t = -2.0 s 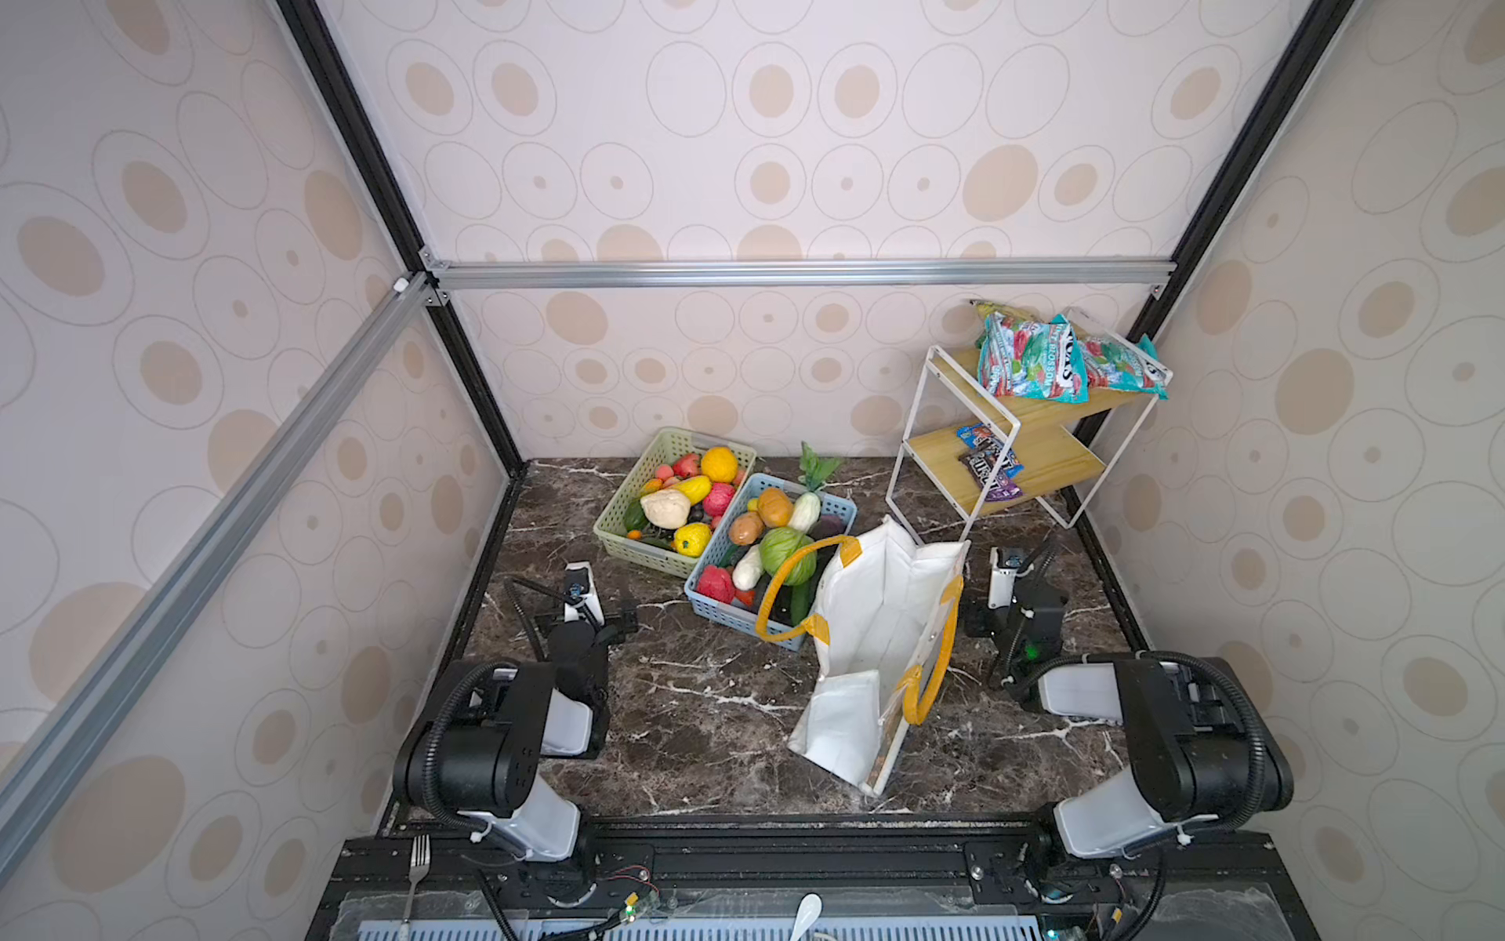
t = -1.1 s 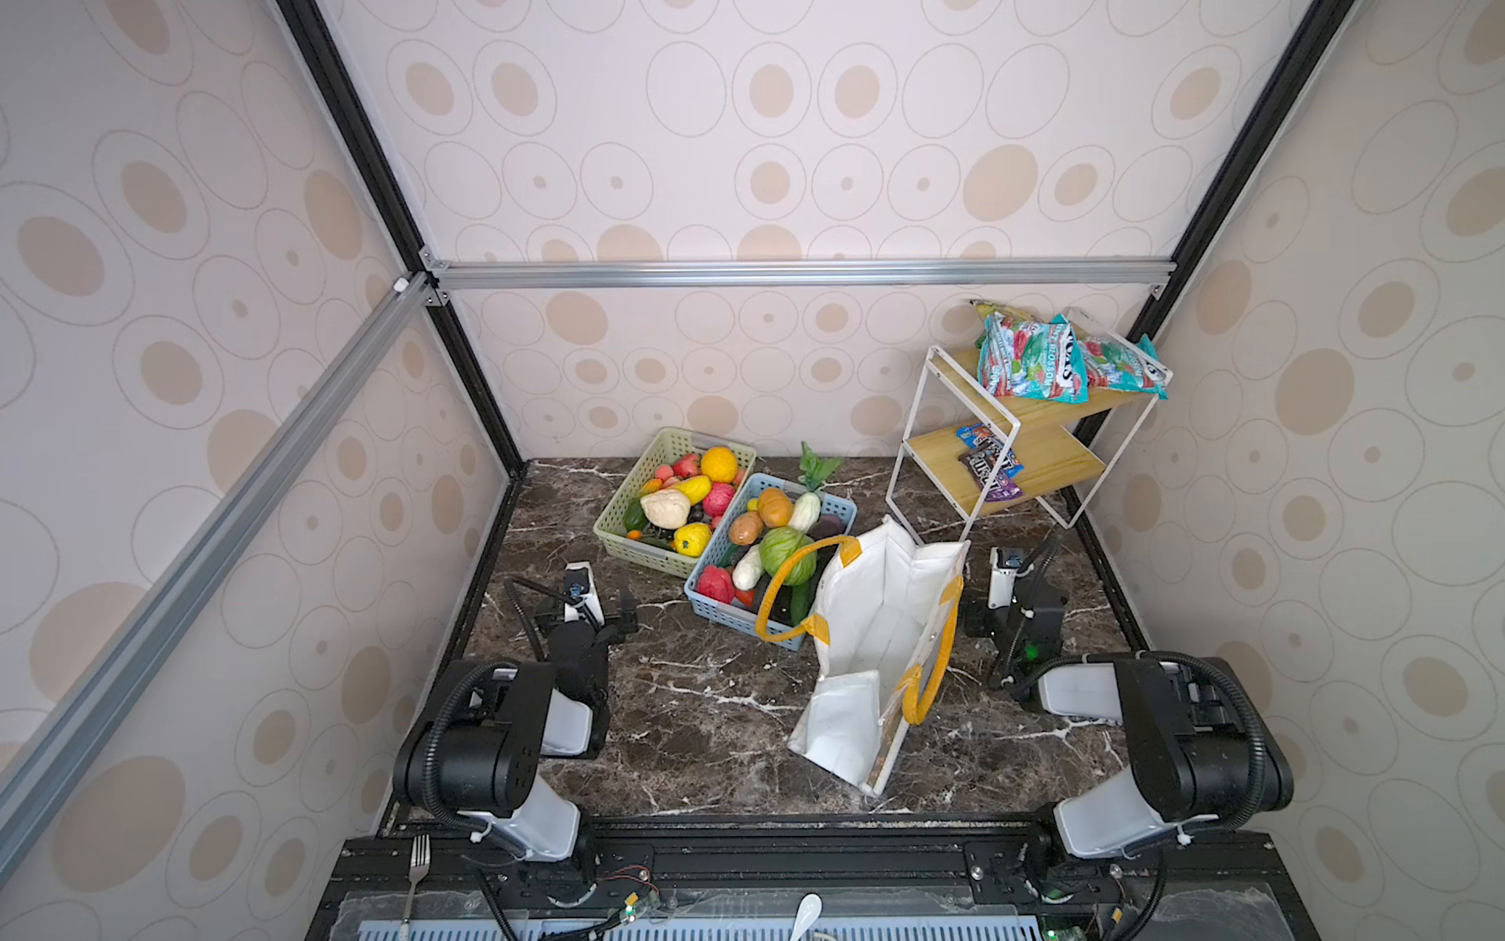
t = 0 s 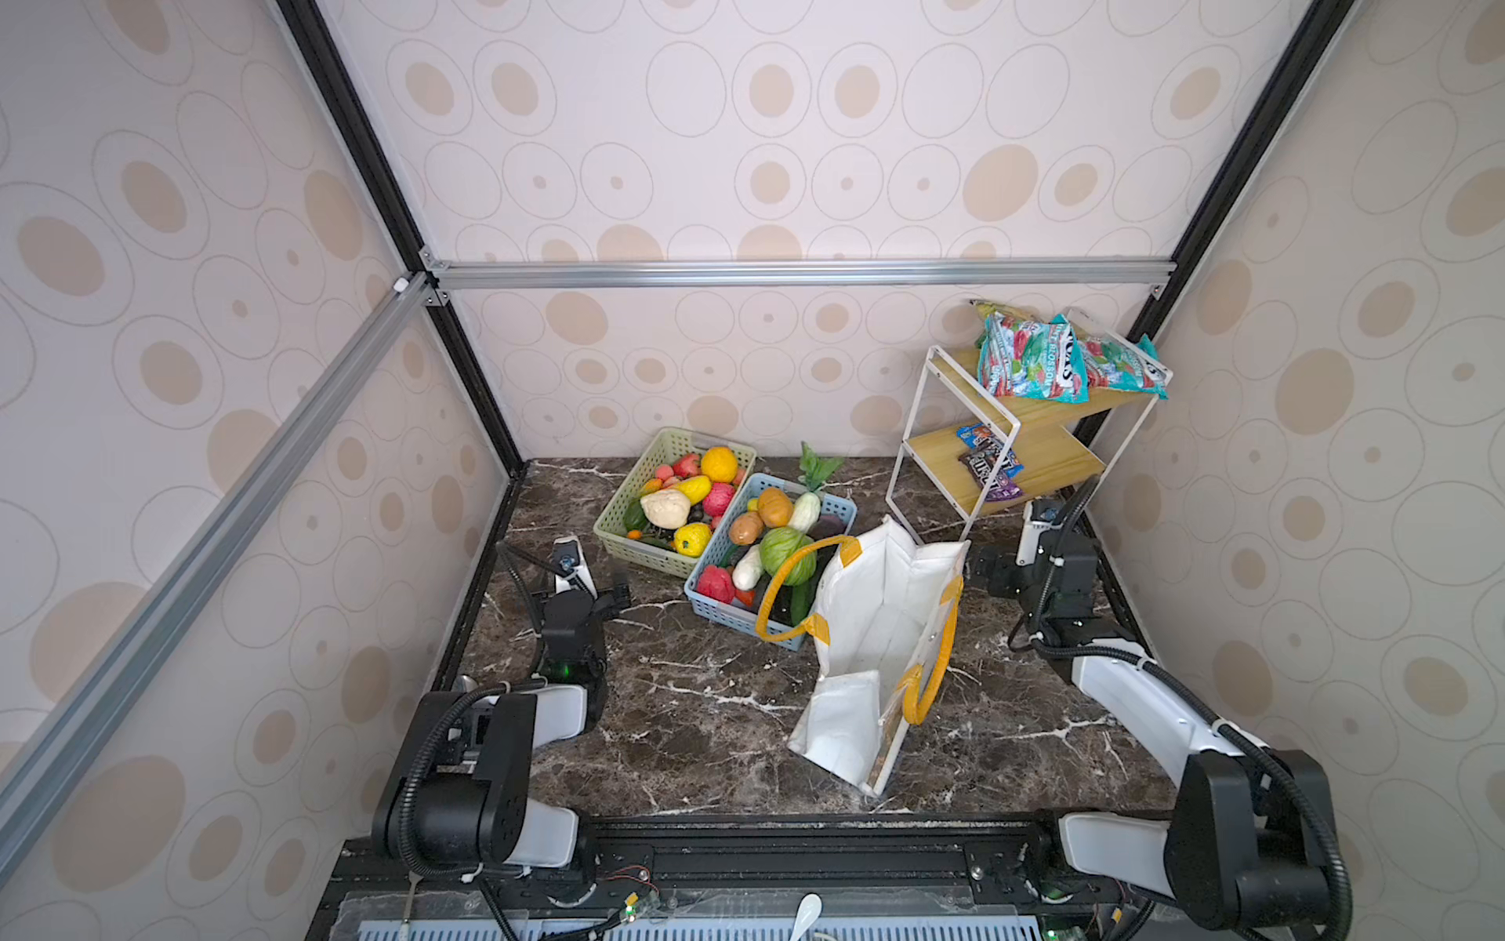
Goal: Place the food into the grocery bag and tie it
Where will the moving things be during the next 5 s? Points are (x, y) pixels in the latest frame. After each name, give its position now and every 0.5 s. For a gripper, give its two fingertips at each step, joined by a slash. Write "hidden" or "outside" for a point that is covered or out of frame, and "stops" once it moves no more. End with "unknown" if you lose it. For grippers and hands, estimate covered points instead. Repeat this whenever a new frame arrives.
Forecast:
left gripper: (618, 576)/(628, 600) (662, 523)/(668, 555) (714, 501)/(715, 538) (765, 504)/(762, 541) (805, 509)/(798, 545) (808, 516)/(799, 551) (806, 513)/(796, 548) (800, 512)/(791, 548) (804, 519)/(794, 554) (792, 512)/(768, 549) (800, 523)/(771, 554)
right gripper: (988, 586)/(995, 562) (989, 581)/(1001, 549) (965, 590)/(976, 555) (943, 605)/(953, 570) (936, 613)/(948, 580) (936, 608)/(950, 575) (931, 596)/(945, 566) (929, 590)/(941, 568) (929, 603)/(939, 575) stops

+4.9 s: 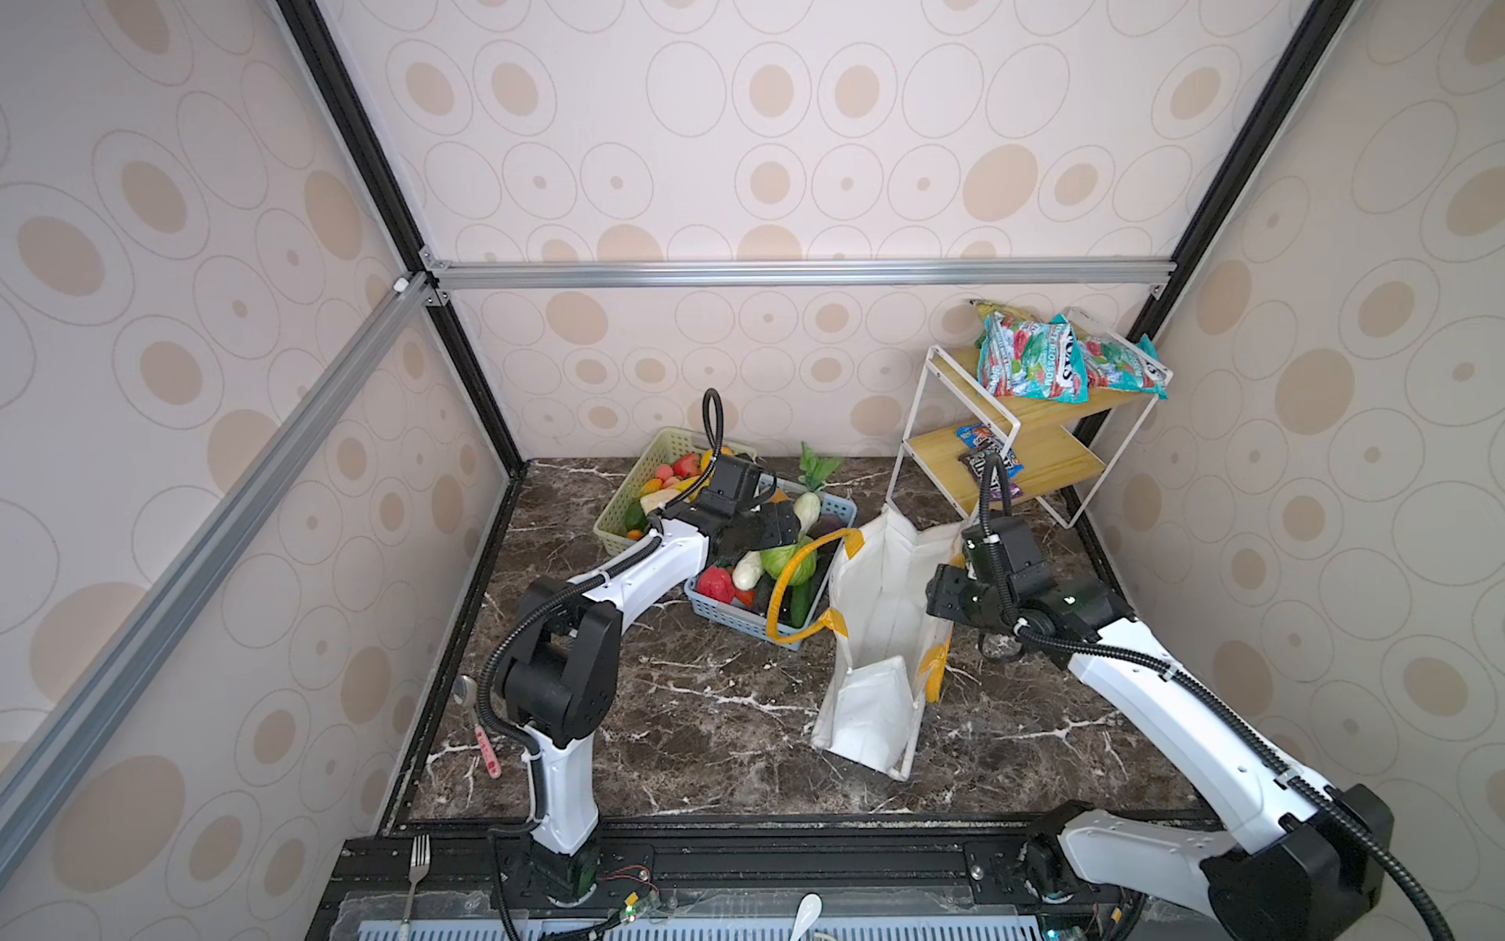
green cabbage: (788, 555) (788, 555) (788, 555) (787, 554) (775, 538) (751, 516) (758, 474) (849, 493) (912, 556) (912, 576) (905, 576)
left gripper: (799, 522)/(771, 553) (803, 531)/(770, 558) (804, 536)/(769, 562) (803, 535)/(768, 561) (788, 520)/(758, 548) (759, 495)/(737, 529) (759, 457)/(746, 496) (847, 476)/(829, 518) (913, 536)/(890, 576) (919, 558)/(896, 594) (922, 561)/(898, 592)

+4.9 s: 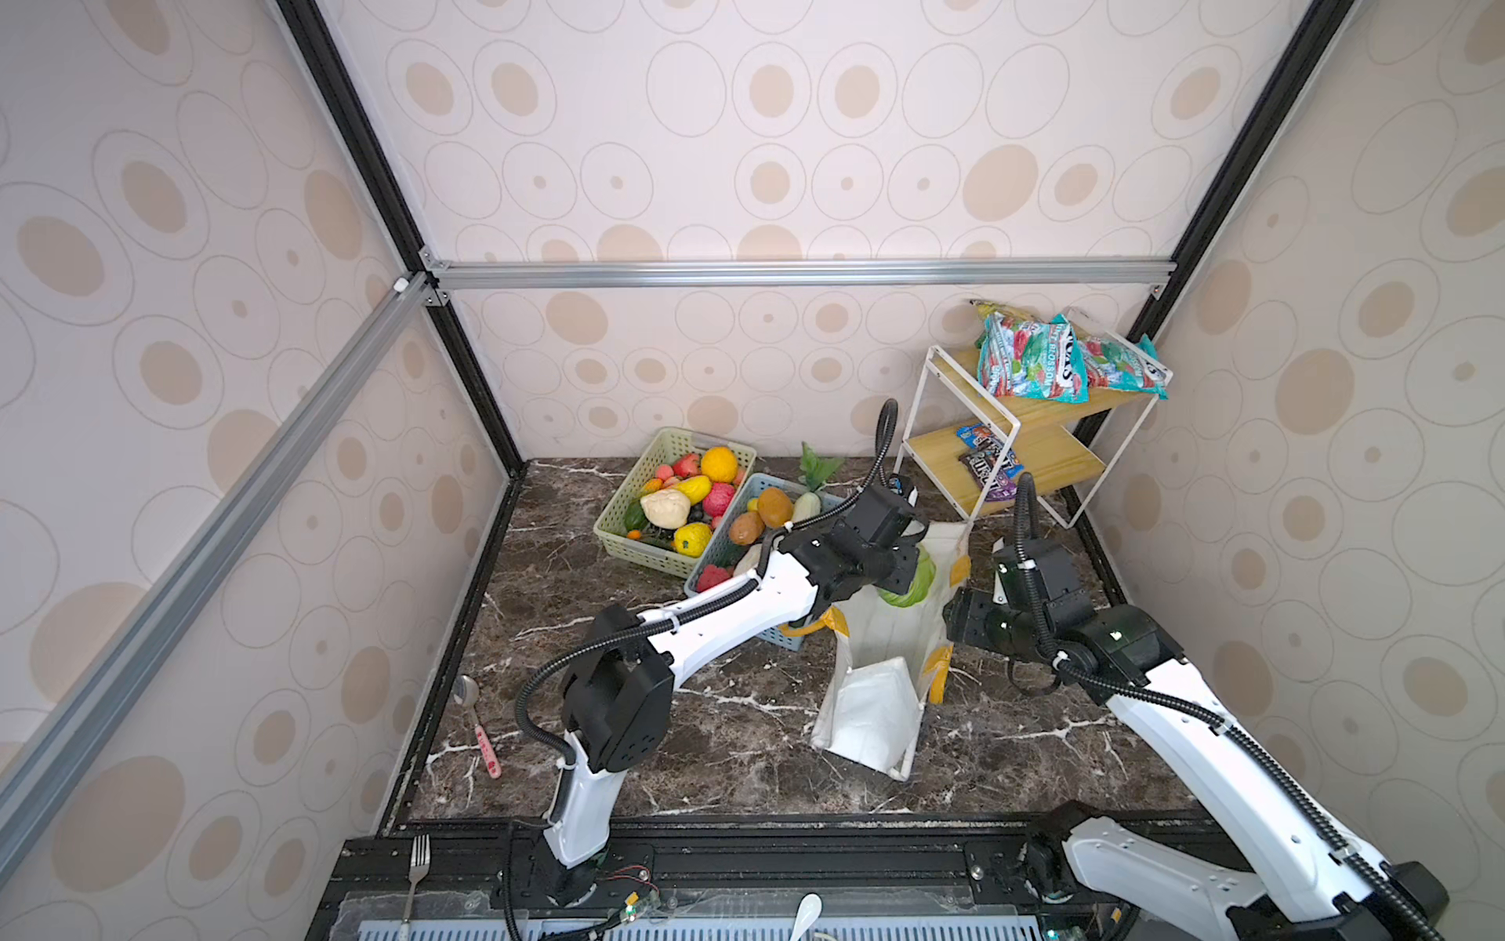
green cabbage: (905, 574) (905, 583) (903, 593) (899, 603) stops
left gripper: (919, 558)/(896, 590) (928, 569)/(905, 598) (933, 580)/(909, 606) (930, 589)/(907, 614) (934, 594)/(907, 621) (945, 577)/(923, 608) (951, 528)/(936, 565) (908, 480)/(896, 521) (824, 460)/(816, 501) (744, 476)/(736, 512) (701, 490)/(686, 523)

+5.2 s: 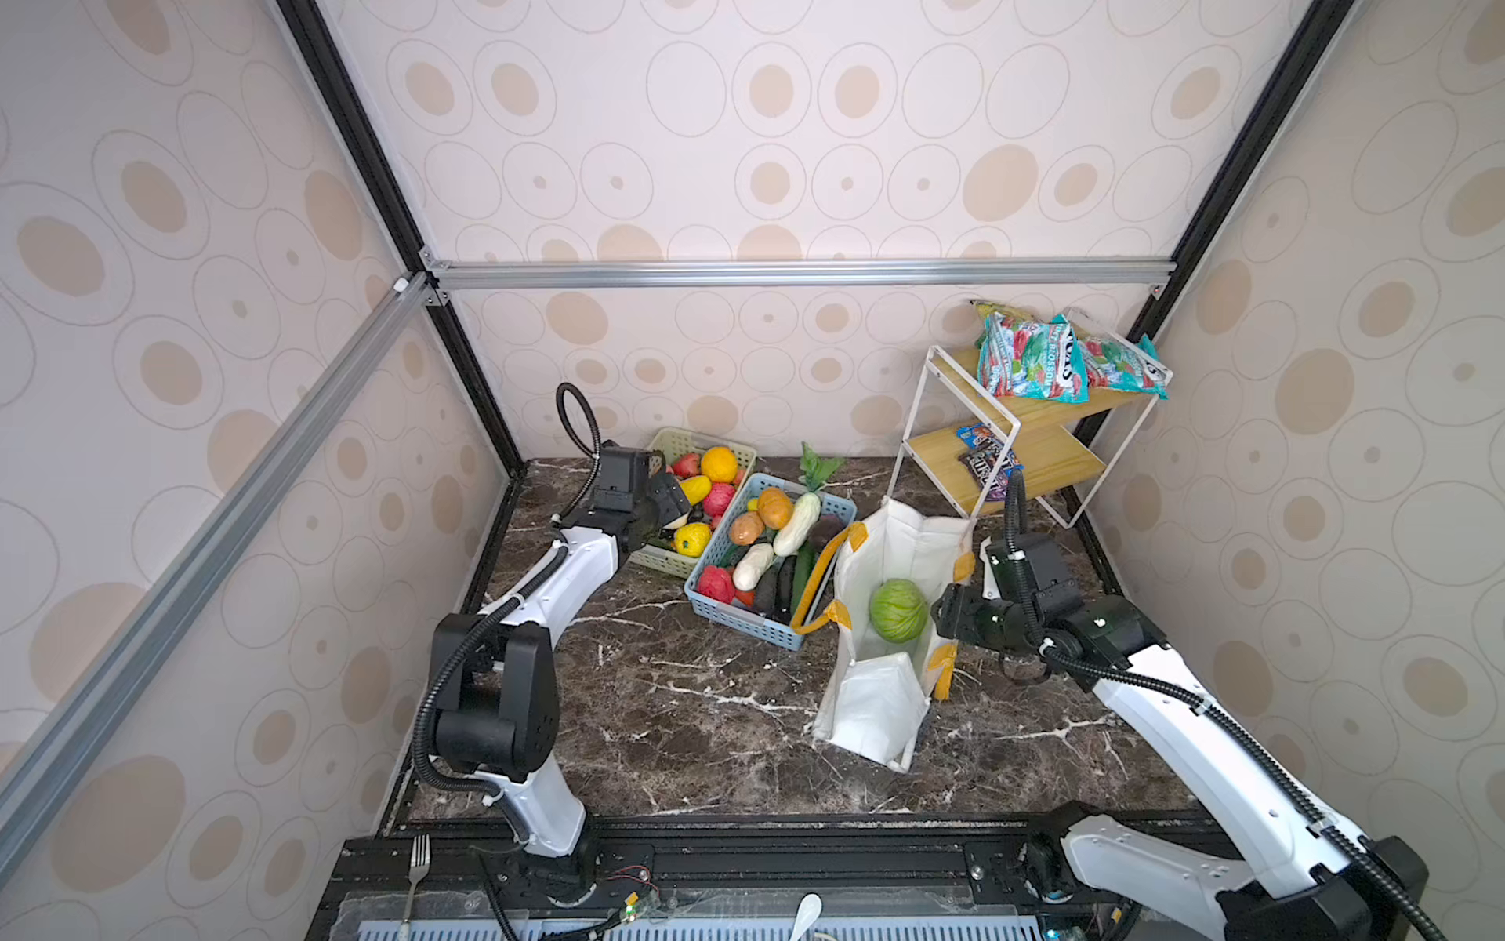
cream-colored pear: hidden hidden hidden hidden hidden hidden (661, 475) (687, 470) (743, 464) (806, 463) (869, 496)
left gripper: (687, 492)/(668, 525) (687, 501)/(663, 532) (690, 502)/(665, 533) (693, 503)/(667, 534) (692, 503)/(668, 532) (690, 496)/(666, 525) (688, 480)/(666, 509) (711, 466)/(692, 496) (763, 462)/(746, 494) (825, 465)/(808, 500) (887, 500)/(869, 537)

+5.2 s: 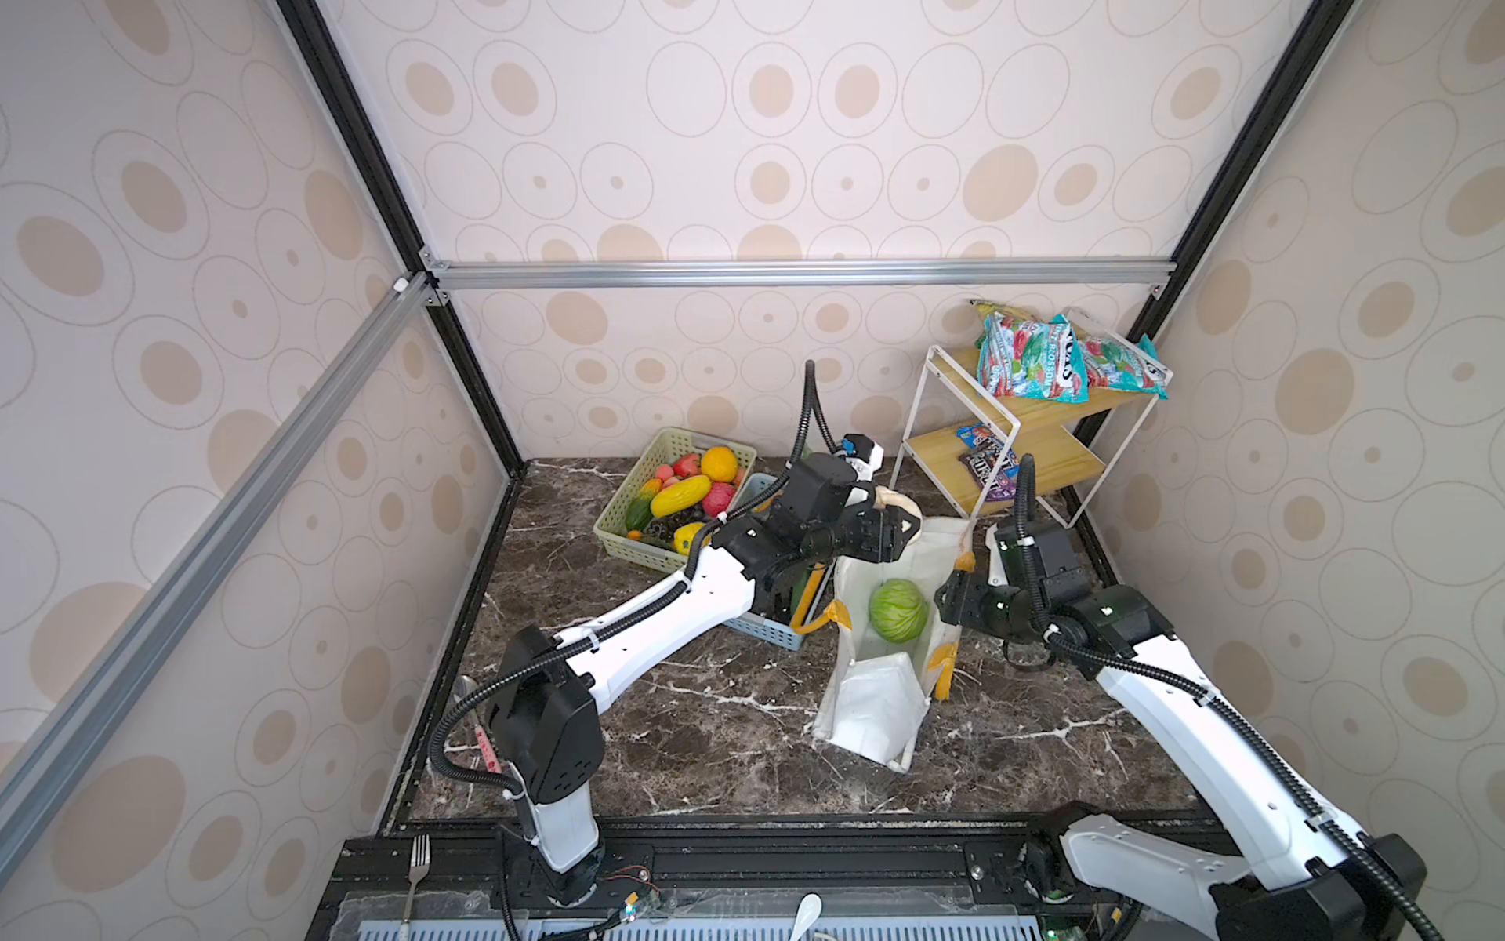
cream-colored pear: (894, 513) (912, 558) hidden hidden hidden hidden hidden hidden (879, 646) (877, 652) hidden
left gripper: (912, 518)/(894, 555) (936, 553)/(912, 586) (935, 571)/(911, 604) (931, 586)/(907, 617) (929, 590)/(905, 621) (929, 592)/(905, 623) (926, 600)/(901, 629) (924, 610)/(896, 638) (934, 597)/(908, 628) (924, 544)/(908, 580) (863, 493)/(855, 530)
right gripper: (938, 614)/(948, 583) (971, 609)/(983, 574) (985, 614)/(1001, 575) (989, 619)/(1005, 581) stops

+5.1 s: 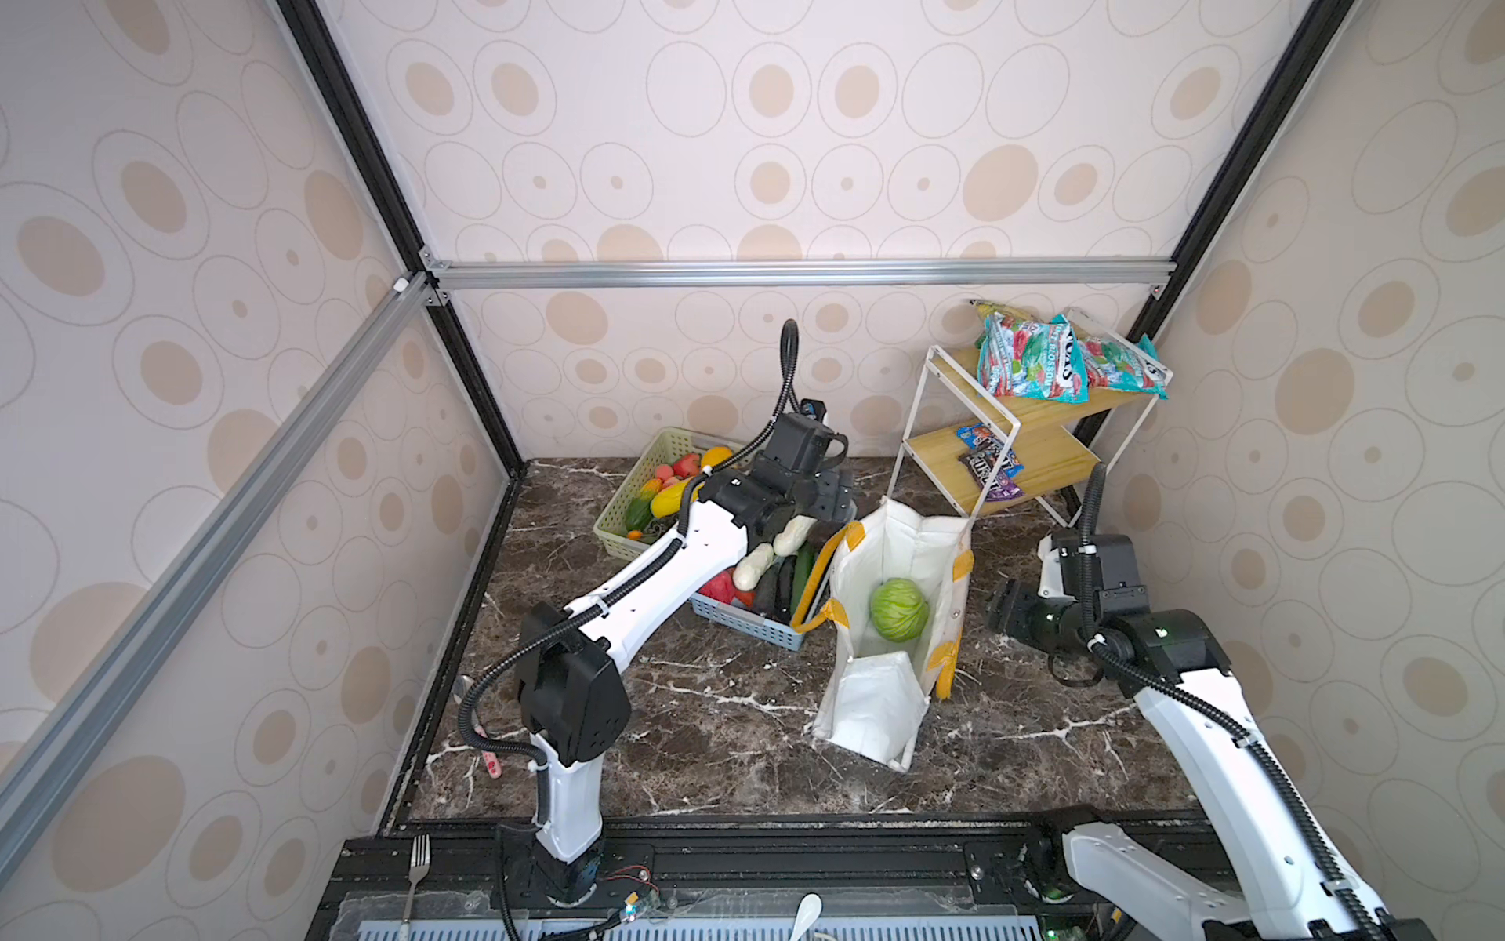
yellow apple: hidden hidden hidden (691, 539) (691, 539) (691, 539) (691, 539) (691, 539) (694, 530) (699, 514) (706, 494)
left gripper: (851, 482)/(844, 520) (807, 489)/(799, 525) (763, 495)/(753, 529) (720, 501)/(708, 534) (717, 517)/(697, 545) (713, 524)/(687, 550) (712, 525)/(684, 550) (711, 523)/(683, 549) (710, 513)/(686, 539) (711, 496)/(692, 524) (712, 478)/(696, 506)

